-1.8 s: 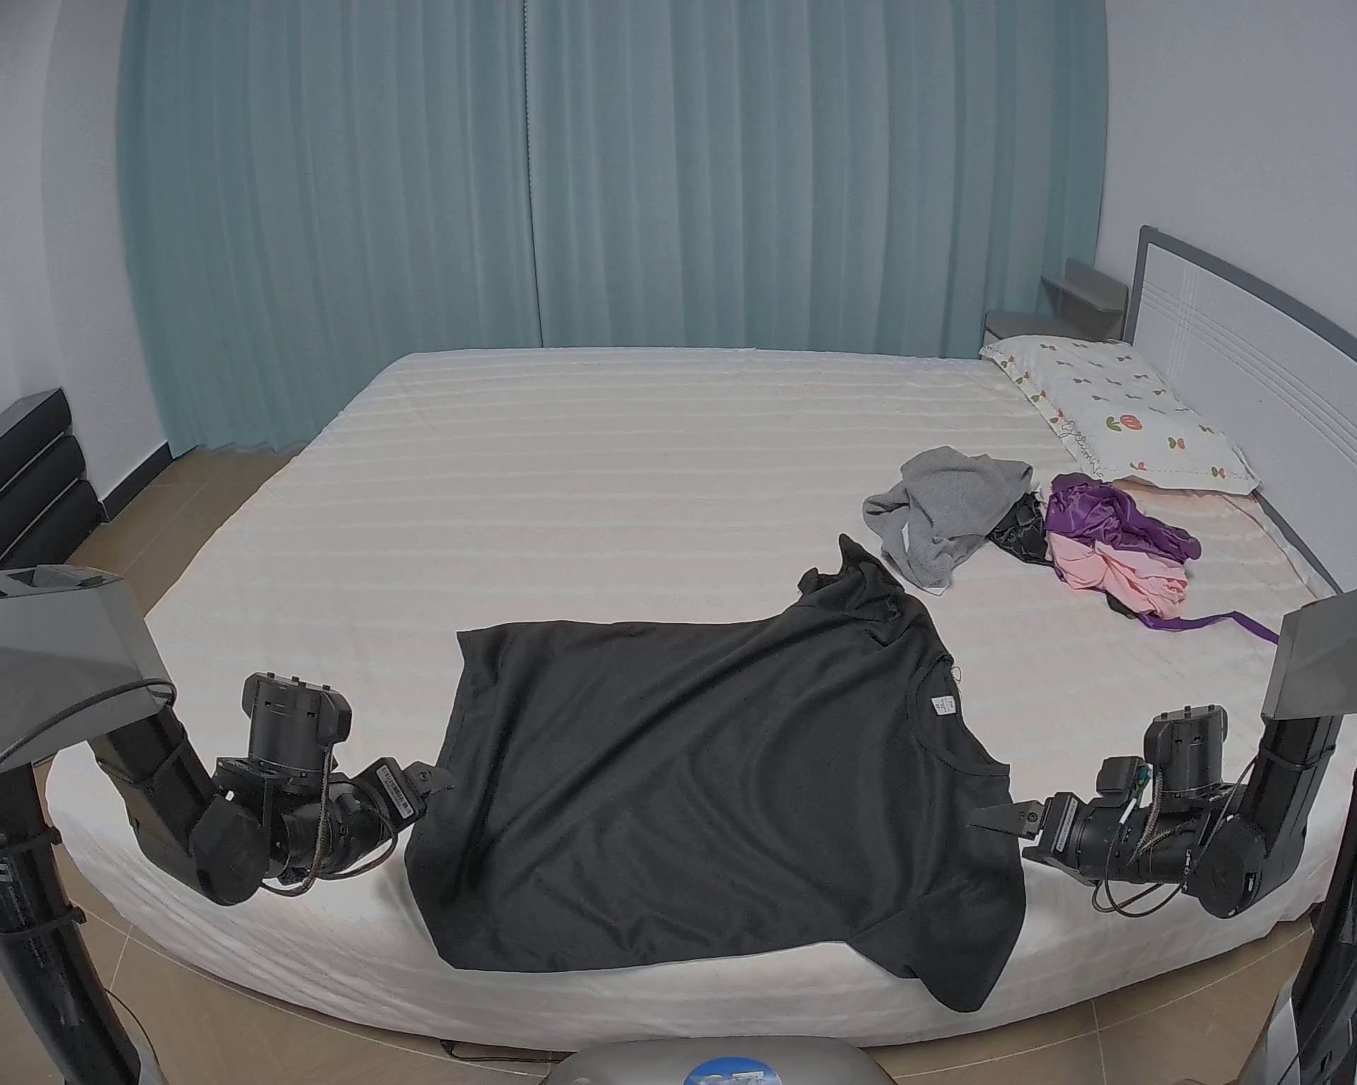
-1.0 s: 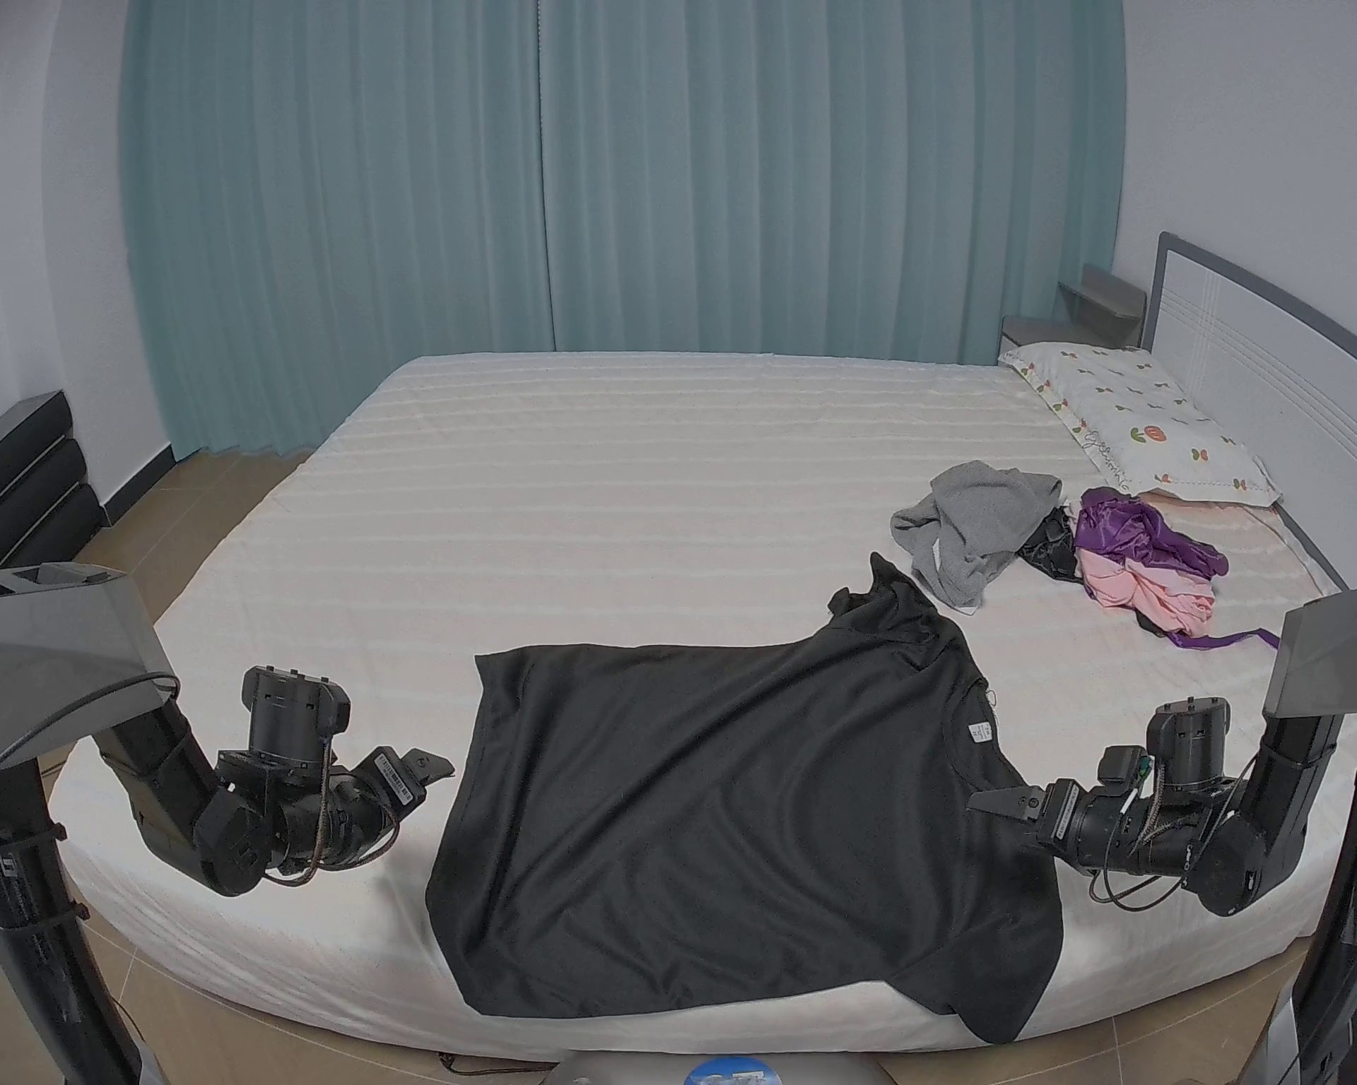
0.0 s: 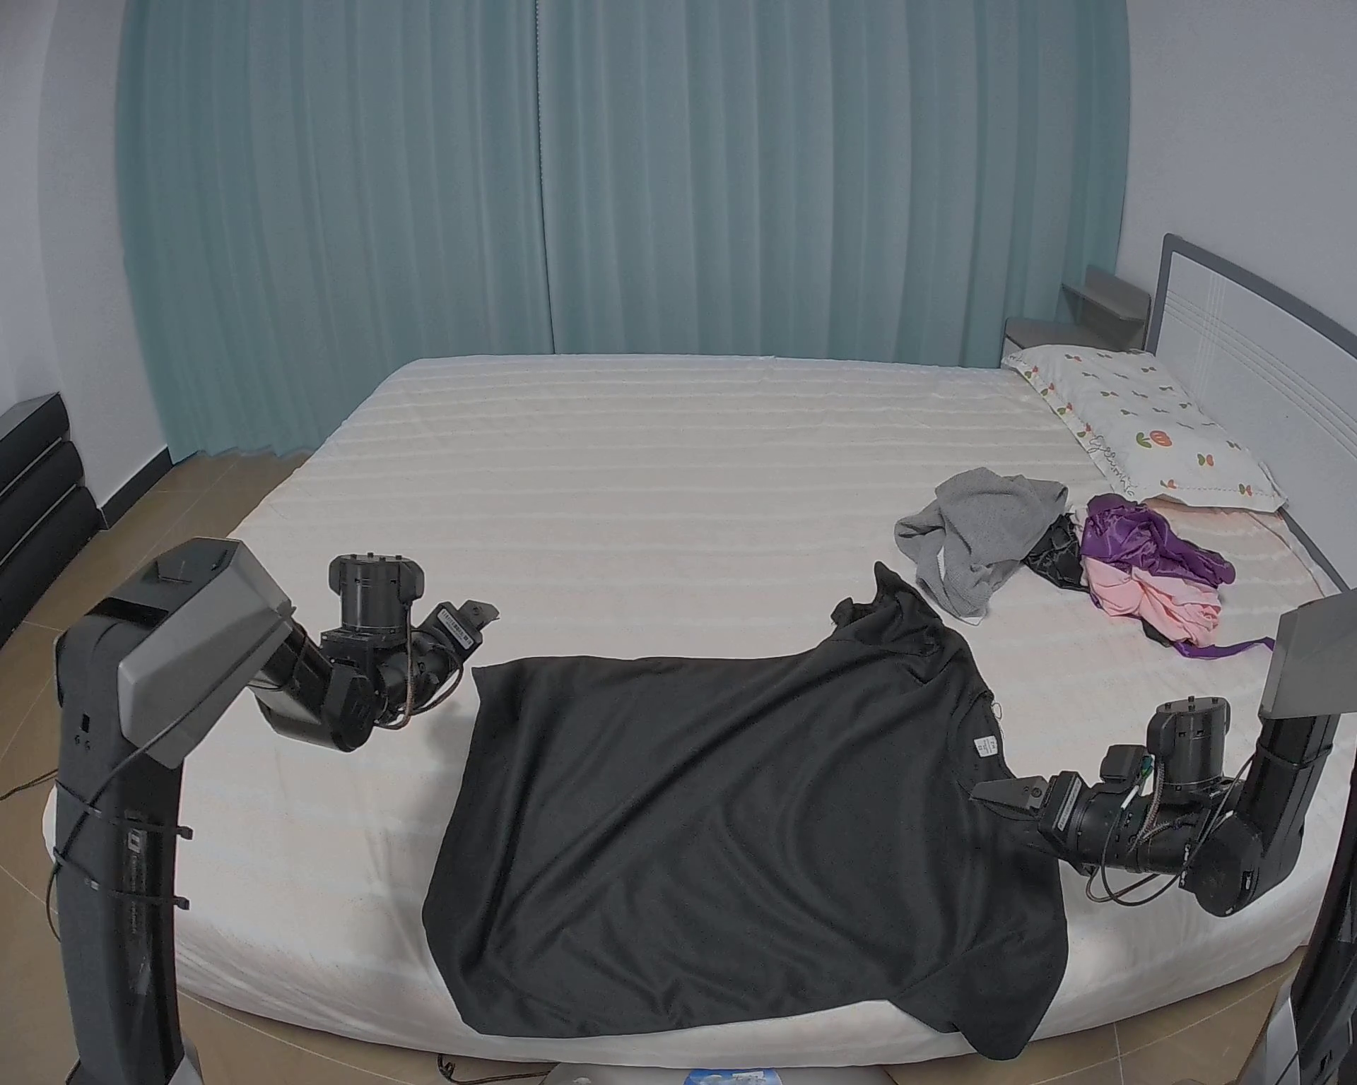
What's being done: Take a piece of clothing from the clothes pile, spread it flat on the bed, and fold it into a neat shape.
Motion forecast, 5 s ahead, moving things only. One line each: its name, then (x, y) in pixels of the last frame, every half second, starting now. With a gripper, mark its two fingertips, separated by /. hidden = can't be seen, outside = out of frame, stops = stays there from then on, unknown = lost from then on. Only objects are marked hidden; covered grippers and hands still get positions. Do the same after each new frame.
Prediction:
black T-shirt: (759, 833) (759, 833) (751, 822) (746, 822) (746, 822) (746, 822) (748, 804) (750, 785) (761, 797) stops
robot's left gripper: (437, 676)/(493, 617) (469, 684)/(511, 646) (439, 632)/(442, 629) (436, 616)/(439, 613) (439, 625)/(443, 622) (438, 633)/(441, 630) (426, 618)/(429, 615) (416, 582)/(419, 579) (415, 630)/(452, 593) (396, 670)/(452, 618) (374, 738)/(434, 680)
robot's right gripper: (977, 793)/(1023, 837) (973, 796)/(1019, 840) (976, 769)/(1024, 813) (956, 685)/(1005, 733) (933, 627)/(989, 664) (932, 637)/(951, 646) (972, 599)/(976, 602) (986, 562)/(989, 564) (966, 598)/(983, 609) (961, 604)/(1012, 645) (999, 670)/(1049, 722)

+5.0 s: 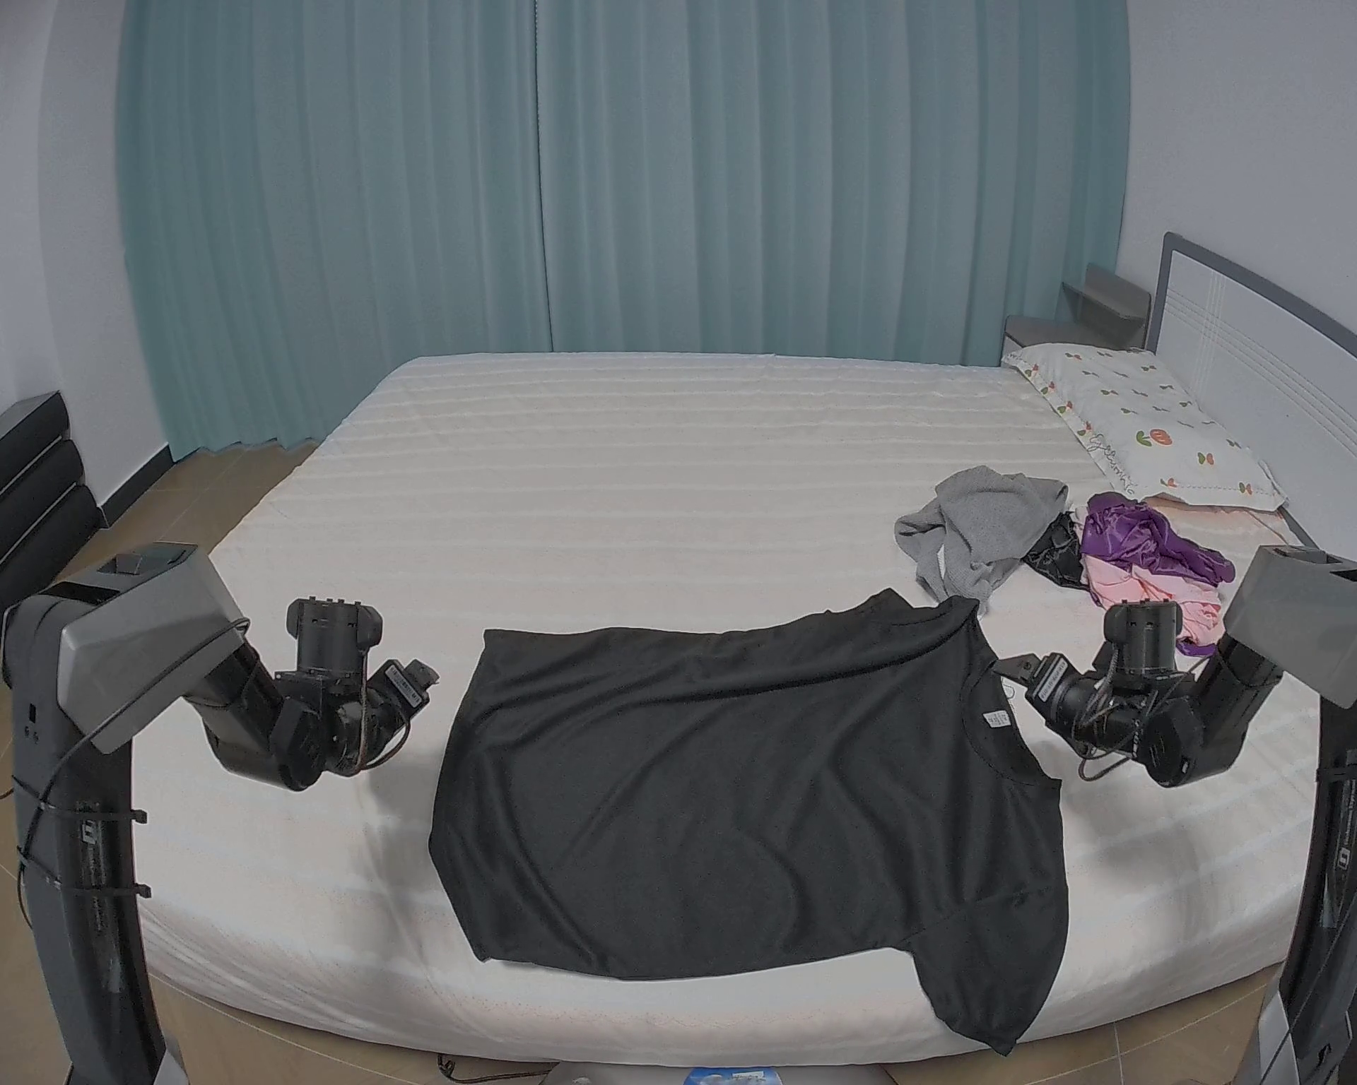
black T-shirt: (761, 797) (761, 797) (763, 771) (760, 770) (740, 773) stops
robot's left gripper: (374, 738)/(434, 680) (391, 822)/(448, 750) (401, 865)/(460, 794) (420, 889)/(480, 816) (461, 928)/(537, 868) (448, 888)/(525, 830) (369, 888)/(456, 845) (404, 910)/(480, 856) (424, 875)/(430, 869) (412, 866)/(416, 863) (393, 877)/(398, 874)
robot's right gripper: (999, 670)/(1049, 722) (1029, 743)/(1071, 803) (1028, 769)/(1069, 829) (1021, 778)/(1064, 837) (1020, 779)/(1063, 838) (1017, 778)/(1060, 836) (1023, 766)/(1064, 824) (1019, 779)/(1061, 836) (1017, 781)/(1059, 838) (1013, 787)/(1056, 844) (1012, 792)/(1056, 847)

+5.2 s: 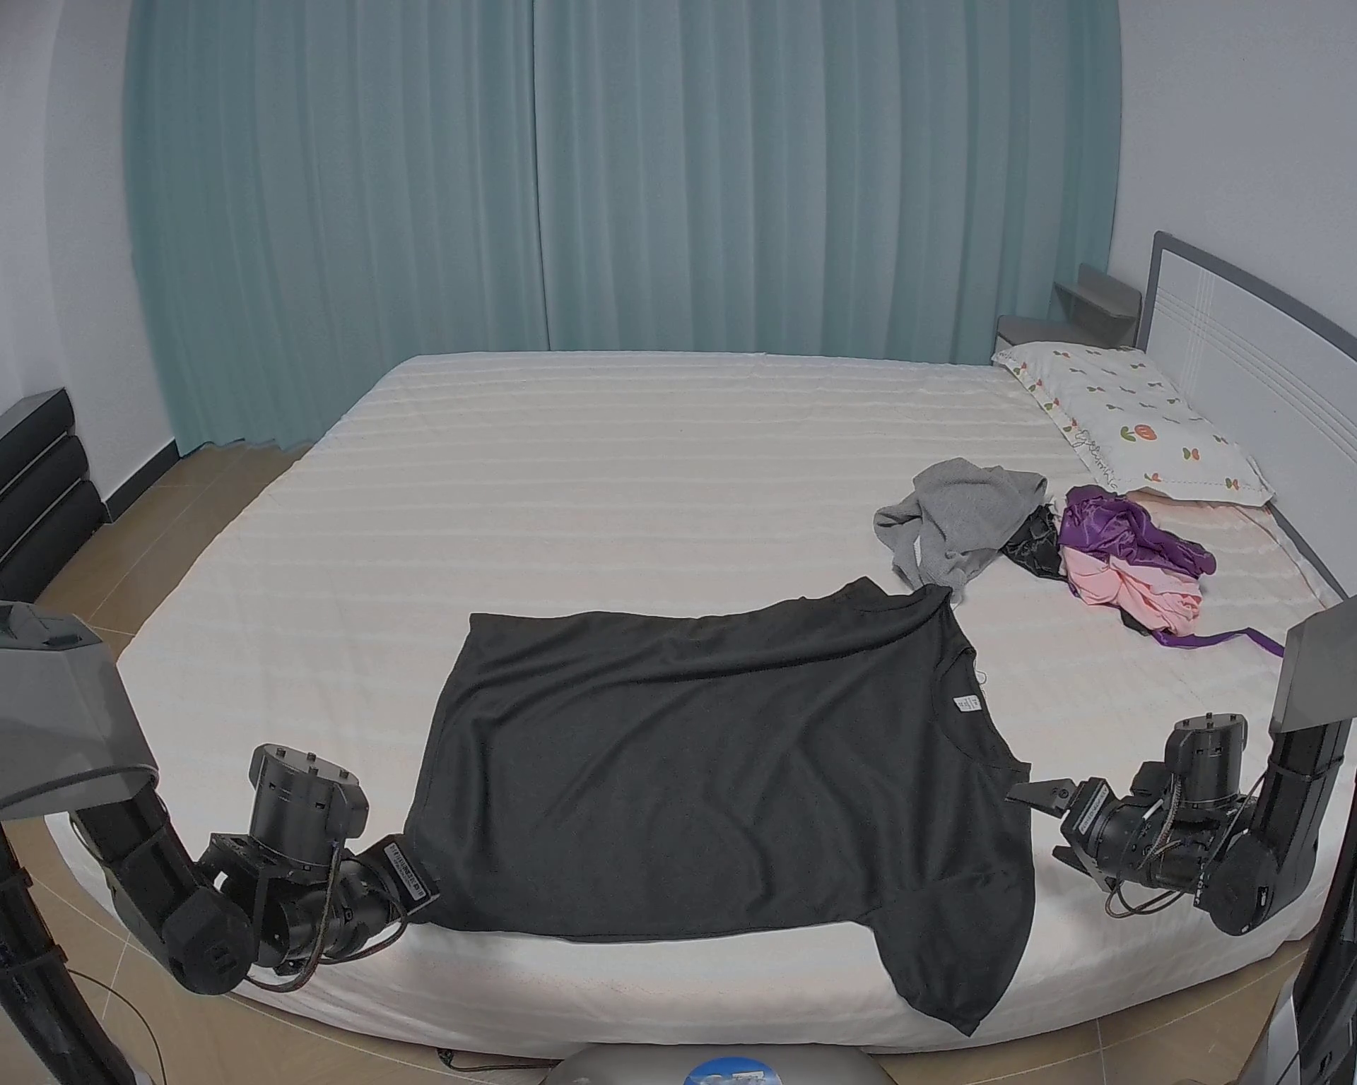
robot's left gripper: (403, 889)/(427, 874) (383, 900)/(458, 860) (400, 914)/(427, 903) (397, 909)/(401, 907) (370, 899)/(375, 898) (367, 895)/(372, 894) (368, 898)/(372, 897) (370, 907)/(375, 906) stops
robot's right gripper: (1013, 795)/(1056, 851) (1012, 802)/(1055, 857) (1009, 803)/(1053, 858) (1002, 837)/(1055, 879) (991, 853)/(1046, 890) (987, 823)/(1028, 849) (999, 789)/(1002, 791) (1000, 768)/(1016, 781) (996, 811)/(1049, 841) (968, 876)/(1025, 891) (1001, 895)/(1006, 896)

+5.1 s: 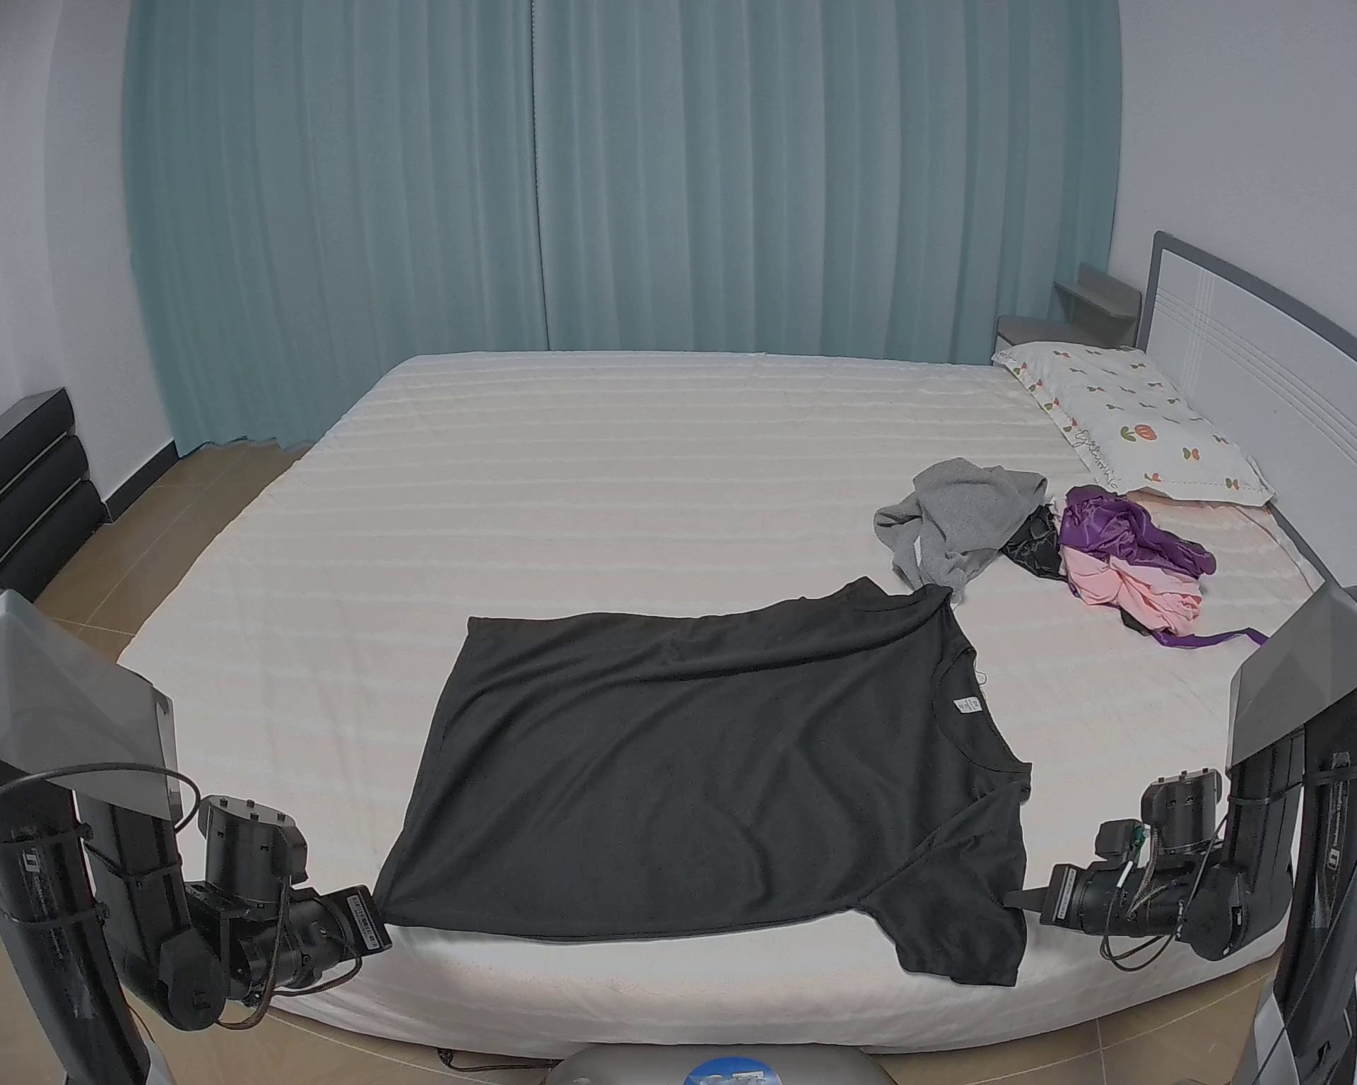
black T-shirt: (725, 771) (729, 773) (749, 784) (749, 785) (749, 786) (752, 785) (761, 786) (768, 788) (751, 788) (730, 802) (723, 817)
robot's left gripper: (369, 915)/(374, 914) (355, 922)/(360, 920) (351, 955)/(356, 955) (355, 964)/(360, 964) (361, 918)/(365, 917) (349, 871)/(353, 869) (356, 873)/(360, 871) (338, 901)/(414, 863) (352, 903)/(428, 864) (349, 885)/(418, 835) (339, 858)/(405, 803)
robot's right gripper: (1009, 900)/(1012, 901) (1043, 909)/(1046, 910) (1071, 958)/(1074, 958) (1071, 953)/(1088, 953) (1042, 863)/(1094, 883) (1017, 822)/(1066, 855) stops

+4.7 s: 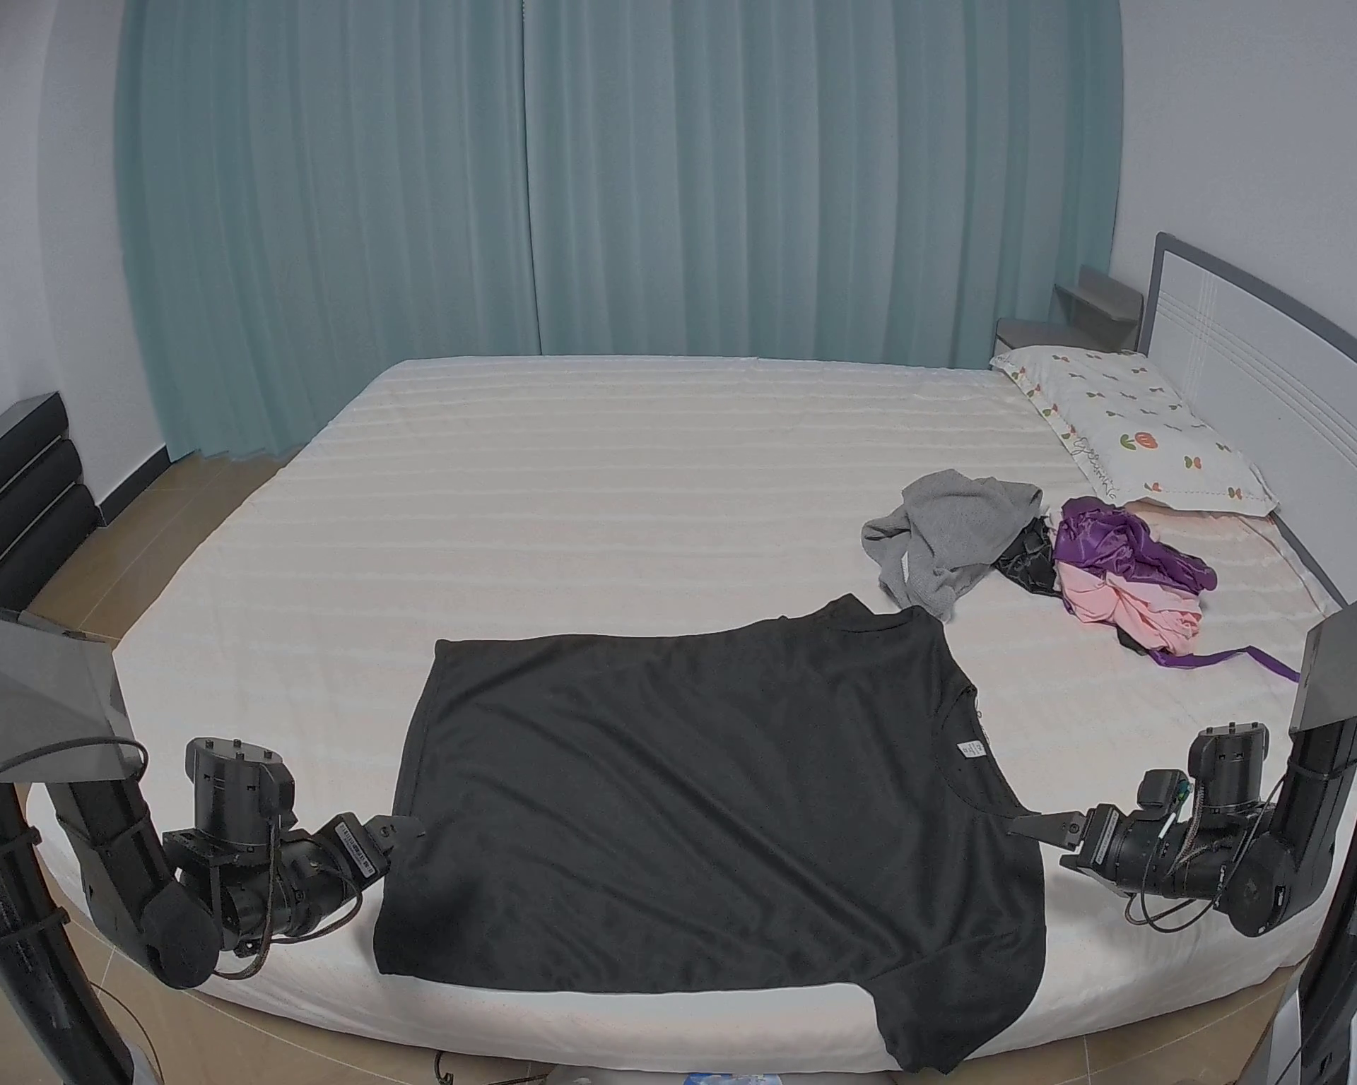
robot's left gripper: (347, 880)/(415, 829) (345, 815)/(408, 757) (390, 676)/(448, 617) (417, 668)/(472, 619) (428, 677)/(468, 642) (434, 641)/(437, 638) (427, 627)/(430, 624) (429, 623)/(433, 620) (416, 592)/(419, 589) (420, 602)/(424, 599) (407, 649)/(458, 602)
robot's right gripper: (1014, 827)/(1063, 860) (1013, 825)/(1061, 860) (1005, 813)/(1051, 853) (978, 779)/(1023, 820) (961, 730)/(1008, 774) (936, 631)/(986, 678) (909, 583)/(961, 627) (919, 630)/(936, 644) (944, 594)/(946, 597) (949, 587)/(952, 589) (927, 589)/(962, 616)

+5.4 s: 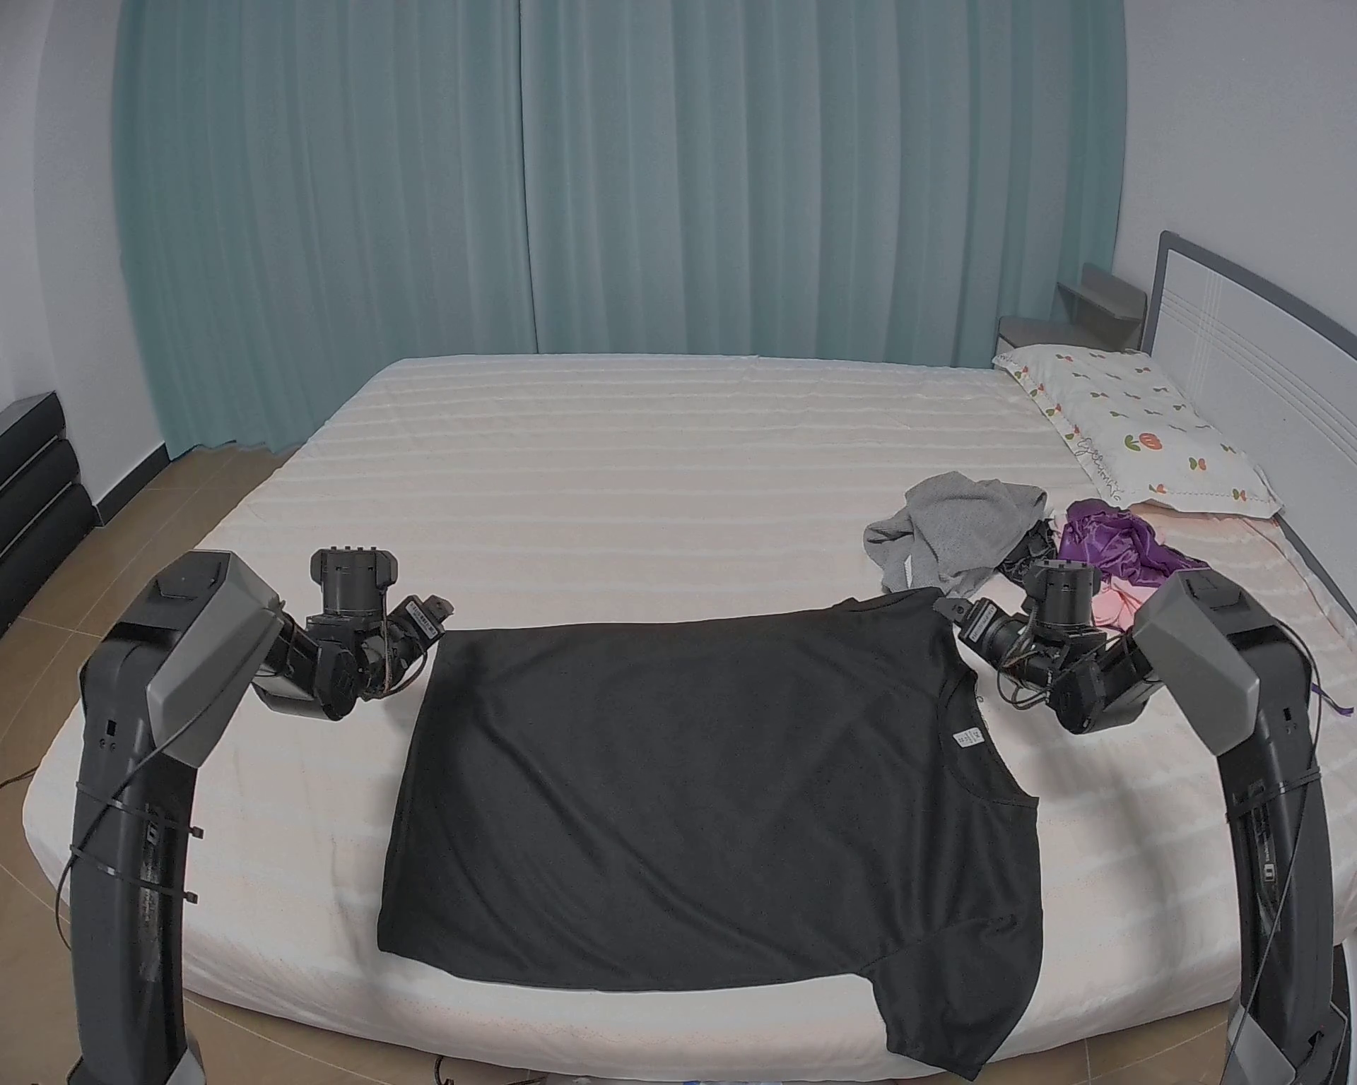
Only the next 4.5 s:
black T-shirt: (723, 803) (723, 803) (723, 779) (721, 753) (721, 748) stops
robot's left gripper: (393, 664)/(448, 613) (377, 728)/(438, 672) (372, 863)/(435, 804) (380, 860)/(443, 807) (390, 869)/(461, 832) (395, 870)/(469, 843) (418, 856)/(422, 854) (391, 849)/(395, 847) stops
robot's right gripper: (941, 608)/(991, 650) (985, 678)/(1033, 728) (1017, 770)/(1058, 827) (1019, 778)/(1058, 835) (1005, 786)/(1047, 841) (1005, 786)/(1046, 841) (999, 797)/(1043, 850) (982, 820)/(1035, 863) (994, 806)/(1012, 818) (994, 767)/(997, 769)

